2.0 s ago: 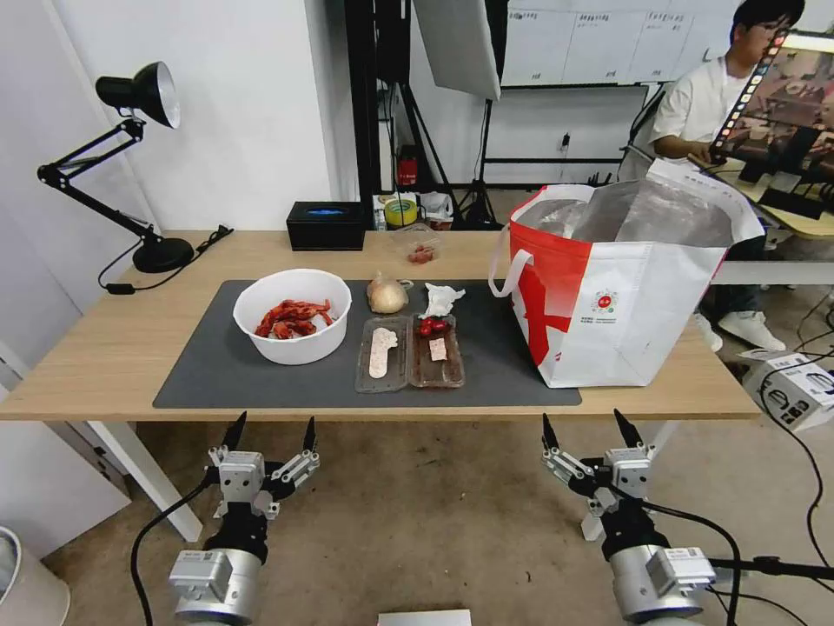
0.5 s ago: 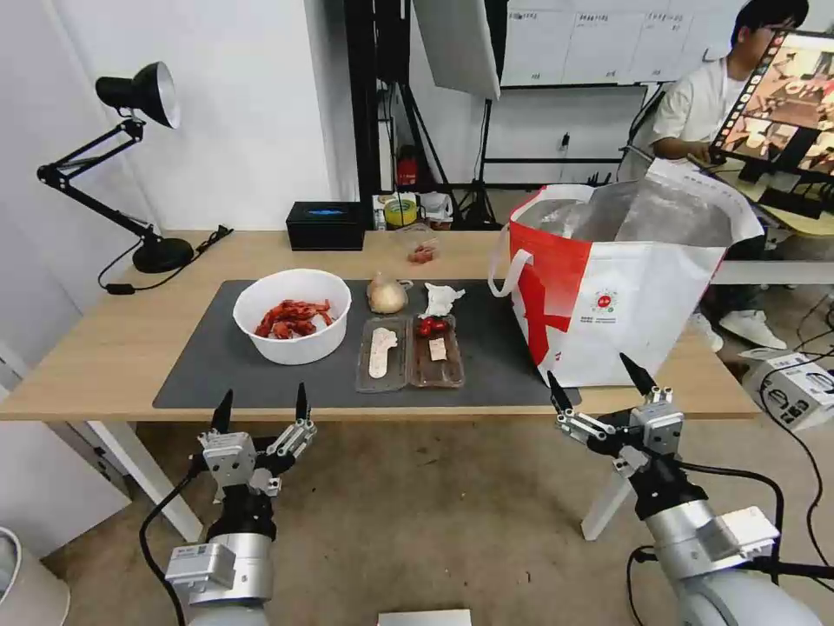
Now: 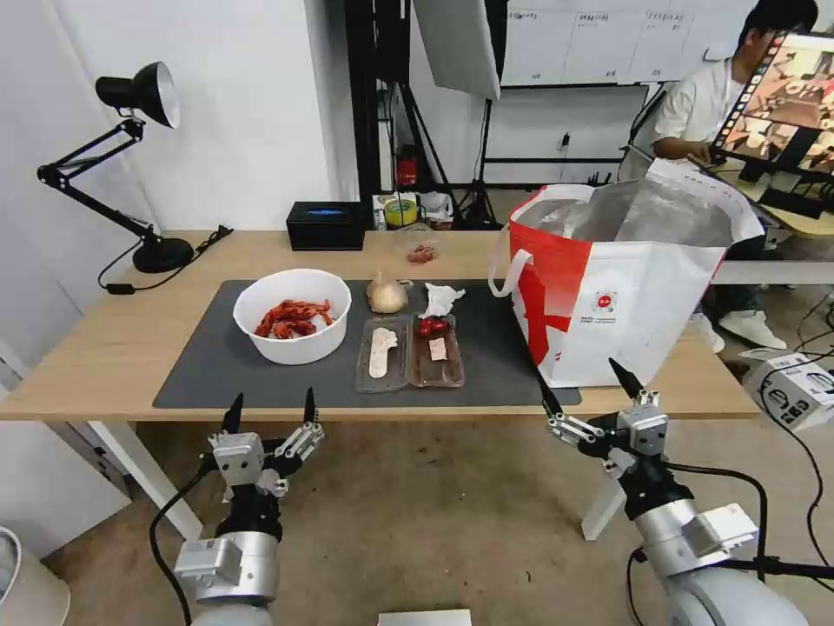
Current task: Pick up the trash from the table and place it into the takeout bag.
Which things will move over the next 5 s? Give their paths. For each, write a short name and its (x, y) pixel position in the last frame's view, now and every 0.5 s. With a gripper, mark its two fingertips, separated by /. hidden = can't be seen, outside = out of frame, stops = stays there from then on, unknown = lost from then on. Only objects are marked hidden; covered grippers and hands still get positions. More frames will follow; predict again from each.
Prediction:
clear plastic clamshell food box: (412, 352) (412, 352) (412, 352) (412, 352) (412, 352) (412, 352) (413, 351) (415, 347) (418, 344) (423, 342) (428, 342)
robot's left gripper: (245, 399)/(316, 391) (289, 413)/(324, 373) (335, 413)/(357, 366) (373, 403)/(396, 358) (388, 401)/(412, 357) (389, 397)/(413, 355) (384, 391)/(407, 349) (382, 376)/(405, 334) (382, 363)/(406, 321) (386, 358)/(410, 317) (394, 354)/(419, 314)
robot's right gripper: (609, 364)/(540, 382) (592, 357)/(527, 377) (583, 361)/(519, 382) (594, 368)/(528, 388) (602, 371)/(536, 390) (603, 375)/(536, 393) (601, 377)/(535, 396) (595, 381)/(530, 399) stops

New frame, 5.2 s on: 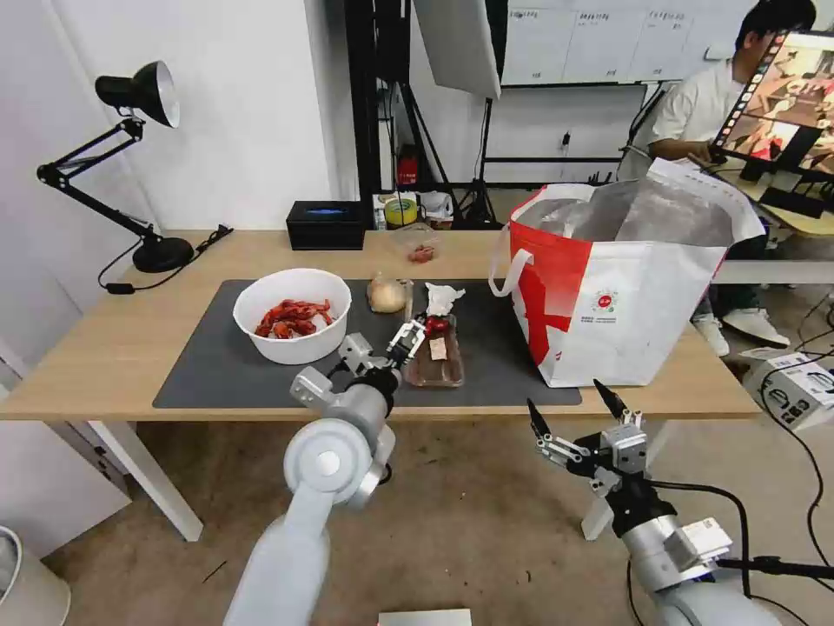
robot's left gripper: (404, 354)/(431, 315) (417, 352)/(450, 319) (407, 314)/(446, 312) (427, 345)/(436, 353) (439, 356)/(439, 356) (457, 354)/(457, 354) (447, 348)/(447, 348) (437, 352)/(437, 352) (439, 355)/(439, 355) (439, 350)/(439, 350) (439, 346)/(439, 347)
robot's right gripper: (597, 385)/(531, 404) (604, 385)/(536, 403) (604, 384)/(537, 401) (604, 379)/(539, 393) (604, 370)/(542, 376) (596, 360)/(553, 343) (570, 345)/(535, 324) (518, 334)/(487, 310) (486, 338)/(453, 316) (474, 339)/(441, 315) (463, 335)/(429, 312)

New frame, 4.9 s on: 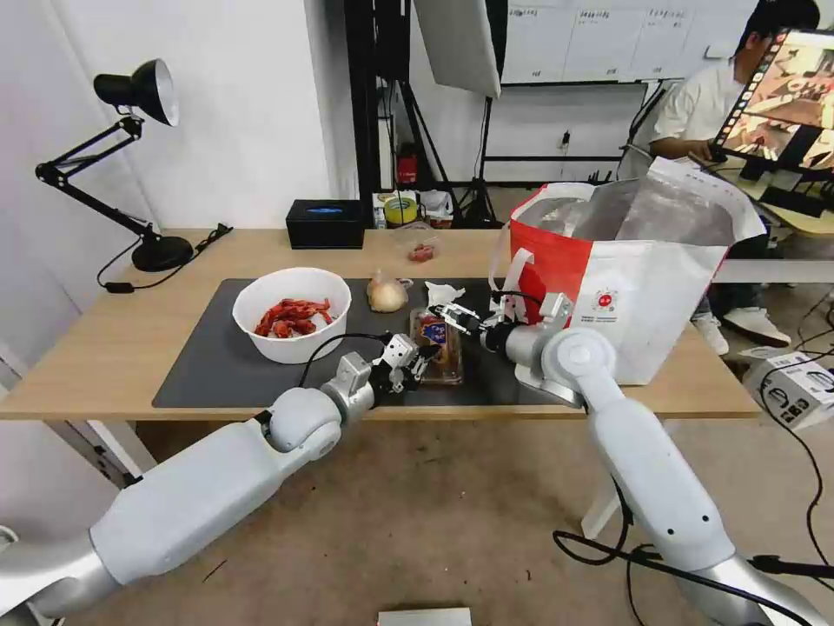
clear plastic clamshell food box: (435, 347) (435, 347) (435, 347) (434, 347) (426, 347) (425, 347) (429, 335) (437, 300) (467, 215) (570, 165) (604, 197)
robot's left gripper: (439, 347)/(439, 347) (438, 346)/(438, 346) (439, 344)/(439, 345) (437, 346)/(437, 346) (440, 344)/(441, 344) (435, 342)/(435, 342) (413, 337)/(413, 338) (353, 346)/(373, 358) (319, 359)/(366, 384) (313, 366)/(362, 391) (314, 364)/(365, 388)
robot's right gripper: (464, 333)/(431, 310) (456, 337)/(422, 315) (451, 344)/(417, 321) (447, 341)/(413, 319) (438, 343)/(413, 327) (433, 344)/(428, 341) (432, 333)/(432, 332) (441, 286)/(441, 286) (474, 189)/(474, 189) (622, 133)/(622, 133) (632, 190)/(632, 190)

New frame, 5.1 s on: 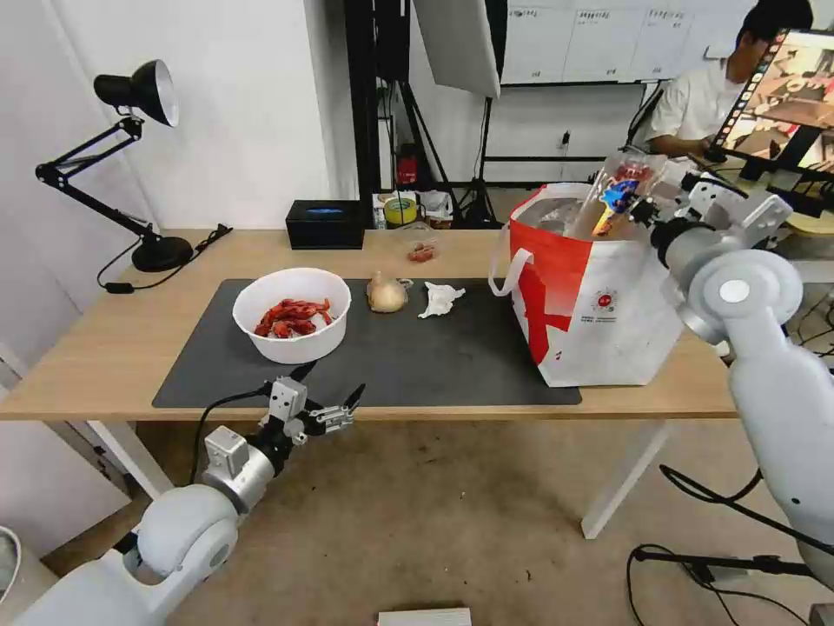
clear plastic clamshell food box: (611, 203) (598, 215) hidden hidden hidden hidden hidden hidden hidden hidden hidden
robot's left gripper: (314, 363)/(364, 387) (312, 362)/(363, 386) (308, 358)/(359, 381) (298, 353)/(350, 375) (280, 357)/(333, 378) (238, 377)/(296, 386) (219, 417)/(277, 425) (221, 417)/(278, 427) (224, 414)/(281, 424) stops
robot's right gripper: (629, 196)/(629, 196) (620, 208)/(612, 200) (622, 199)/(589, 175) (590, 191)/(534, 205) (569, 274)/(513, 299) (576, 340)/(520, 352) (570, 394)/(517, 402) (569, 399)/(516, 407) (526, 371)/(475, 384) (479, 328)/(430, 341) (476, 284)/(428, 287)

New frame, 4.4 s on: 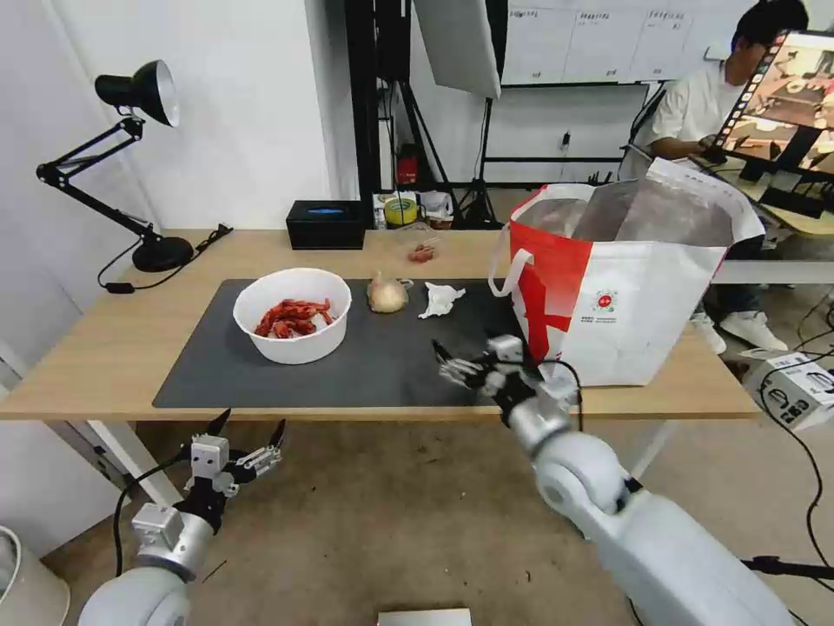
crumpled white tissue: (440, 300) (440, 300) (440, 300) (440, 300) (438, 299) (437, 299) (440, 290) (440, 268) (502, 191) (597, 148) (607, 181)
robot's right gripper: (490, 336)/(441, 350) (473, 288)/(425, 292) (473, 287)/(429, 288) (467, 289)/(423, 290) (464, 293)/(421, 295) (457, 302)/(430, 303) (440, 291)/(436, 291) (432, 281)/(432, 281) (489, 202)/(489, 202) (599, 163)/(599, 163) (622, 192)/(610, 190)

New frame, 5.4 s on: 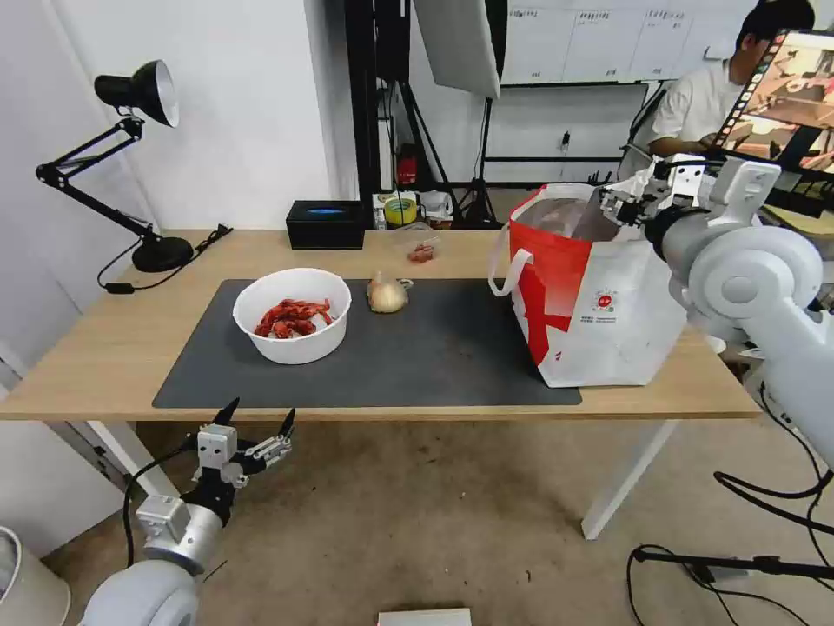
robot's left gripper: (236, 403)/(295, 411) (235, 403)/(294, 412) (234, 400)/(294, 409) (232, 400)/(292, 407) (227, 410)/(287, 418) (227, 416)/(287, 423) (229, 412)/(289, 420) (227, 418)/(287, 426) stops
robot's right gripper: (641, 198)/(603, 192) (651, 202)/(588, 194) (577, 165)/(518, 173) (539, 267)/(485, 293) (541, 386)/(488, 404) (539, 416)/(486, 432) (520, 371)/(469, 387) (462, 300)/(414, 314) (430, 267)/(387, 280) (406, 268)/(365, 281) (408, 281)/(368, 295)

